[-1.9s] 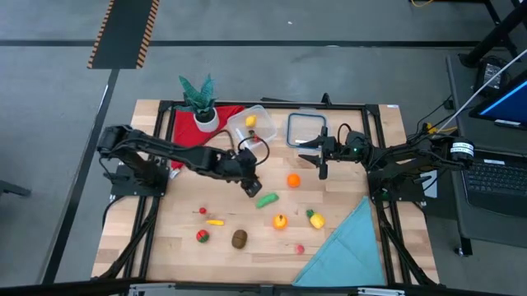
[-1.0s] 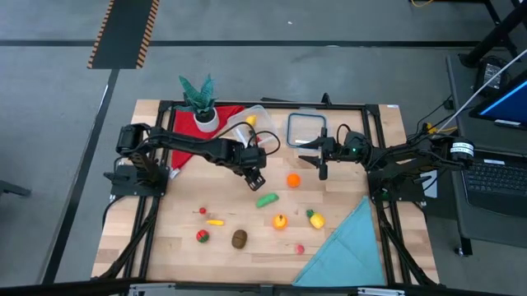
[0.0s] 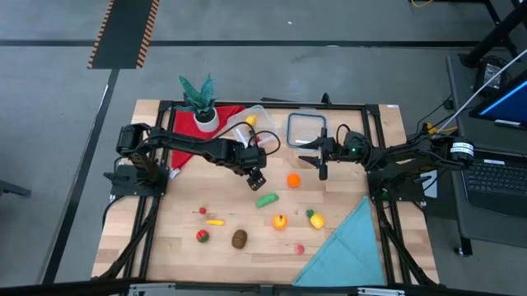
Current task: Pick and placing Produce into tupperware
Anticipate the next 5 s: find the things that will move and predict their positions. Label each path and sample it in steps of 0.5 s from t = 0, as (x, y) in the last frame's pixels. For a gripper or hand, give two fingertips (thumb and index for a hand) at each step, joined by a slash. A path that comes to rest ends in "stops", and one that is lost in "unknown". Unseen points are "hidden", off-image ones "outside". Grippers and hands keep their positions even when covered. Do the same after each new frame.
hand on the right: outside outside outside outside outside outside outside (50, 59)/(58, 65) (68, 98)/(78, 99) outside outside
robot's left gripper: (250, 166)/(258, 176) (250, 167)/(259, 176) (251, 172)/(260, 180) (251, 172)/(260, 181) (248, 175)/(258, 184) (249, 174)/(257, 183) (250, 173)/(256, 179) (250, 170)/(255, 177) (252, 158)/(256, 166) (246, 153)/(250, 161) (245, 154)/(246, 163)

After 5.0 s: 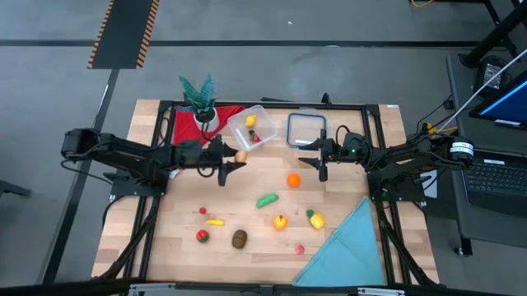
tan toy potato: (240, 156) (241, 154) (240, 146) (237, 134) (235, 132) (236, 132) (238, 129) (246, 121) hidden hidden hidden
robot's left gripper: (245, 154)/(246, 163) (247, 154)/(246, 164) (246, 143)/(247, 152) (239, 130)/(243, 138) (236, 132)/(241, 139) (237, 130)/(242, 137) (240, 127)/(245, 134) (247, 118)/(252, 125) (244, 117)/(249, 124) (243, 123)/(248, 130) (243, 126)/(247, 133)
robot's right gripper: (298, 158)/(299, 149) (298, 158)/(299, 149) (298, 158)/(299, 149) (299, 148)/(302, 139) stops

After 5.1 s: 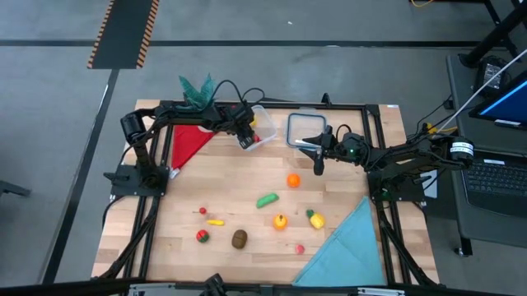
robot's left gripper: (244, 125)/(248, 133) (245, 123)/(251, 131) (250, 117)/(255, 127) (243, 140)/(246, 151) (237, 162)/(237, 174) stops
robot's right gripper: (299, 149)/(302, 141) (299, 149)/(302, 141) (299, 149)/(302, 141) (299, 149)/(302, 140) (297, 157)/(298, 148) (296, 158)/(296, 149) (290, 165)/(288, 150) (298, 173)/(297, 159) (301, 176)/(301, 162) (298, 183)/(298, 170) (295, 188)/(296, 175)

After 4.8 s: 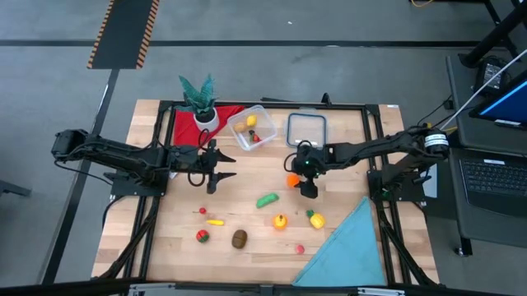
toy orange: (293, 180) (293, 180) (293, 180) (293, 180) (292, 178) (290, 176) (288, 171) (285, 164) (282, 158) (278, 154) (267, 152)
robot's left gripper: (236, 162)/(237, 173) (236, 162)/(237, 173) (236, 162)/(237, 173) (236, 162)/(237, 173) (236, 162)/(237, 173) (236, 162)/(237, 173) (237, 159)/(238, 170) (238, 156)/(240, 166) (238, 153)/(240, 162) (238, 150)/(241, 158) (247, 148)/(249, 156)
robot's right gripper: (295, 187)/(296, 173) (293, 189)/(294, 176) (292, 189)/(292, 176) (293, 189)/(293, 176) (292, 188)/(292, 177) (289, 186)/(290, 175) (285, 175)/(285, 163) (281, 170)/(281, 156) (280, 165)/(280, 151) (273, 162)/(273, 148) (265, 160)/(265, 146)

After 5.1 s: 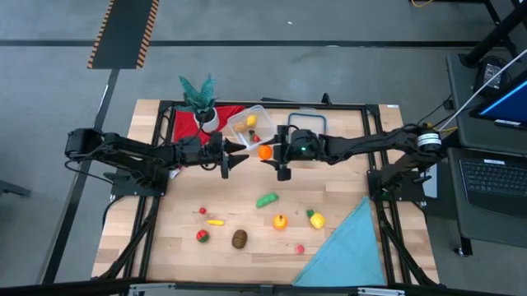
toy orange: (264, 152) (252, 149) (251, 147) (250, 146) (249, 145) (250, 144) (250, 143) (249, 141) (247, 139) stops
robot's left gripper: (247, 147)/(249, 155) (246, 144)/(249, 152) (246, 142)/(249, 150) (248, 143)/(250, 151) (254, 142)/(257, 150) (254, 142)/(257, 150) (255, 143)/(256, 150) (252, 138)/(254, 144) stops
robot's right gripper: (261, 160)/(261, 146) (249, 157)/(248, 143) (248, 156)/(247, 142) (246, 154)/(245, 141) (247, 154)/(246, 140) (248, 153)/(247, 140) (249, 155)/(248, 139) (250, 150)/(251, 133) (265, 147)/(268, 131) (282, 162)/(282, 146) (293, 164)/(292, 149)

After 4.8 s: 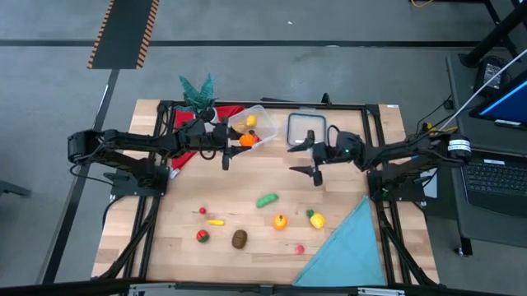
toy orange: (246, 141) (244, 129) (243, 125) (246, 119) (254, 109) (252, 114) (251, 119) (253, 122) (256, 123) (258, 123) (260, 123)
robot's left gripper: (251, 138)/(252, 146) (248, 126)/(251, 134) (246, 122)/(250, 129) (245, 117)/(250, 123) (256, 107)/(260, 113) (253, 115)/(256, 122) (251, 118)/(254, 124) (254, 125)/(257, 130) (256, 123)/(259, 129) (258, 123)/(261, 129) (263, 123)/(266, 128)
robot's right gripper: (290, 168)/(288, 152) (292, 153)/(294, 138) stops

